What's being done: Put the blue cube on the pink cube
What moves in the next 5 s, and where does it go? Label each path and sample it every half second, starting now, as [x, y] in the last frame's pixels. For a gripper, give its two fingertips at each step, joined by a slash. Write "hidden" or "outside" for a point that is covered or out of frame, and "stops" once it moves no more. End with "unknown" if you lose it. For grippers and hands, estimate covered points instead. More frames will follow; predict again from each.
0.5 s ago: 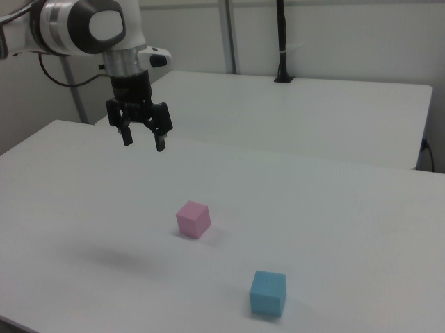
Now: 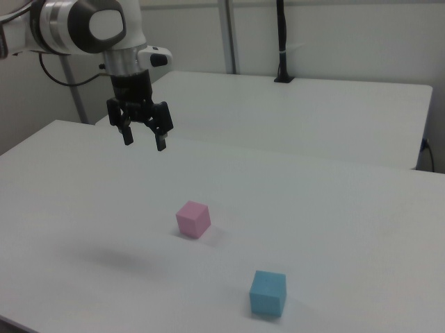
blue cube: [268, 294] [268, 294] [268, 294] [268, 294] [268, 294] [269, 294] [263, 275] [238, 220] [201, 200] [183, 194] [186, 199]
gripper: [161, 150]/[131, 144] [161, 149]/[131, 144] [170, 151]/[139, 146] [229, 193]/[193, 189] [280, 256]/[239, 253] [295, 293]/[253, 291] [283, 290]/[257, 289] [252, 229]/[229, 226] [194, 190]/[175, 187] [189, 198]/[171, 195] [192, 201]/[174, 198]

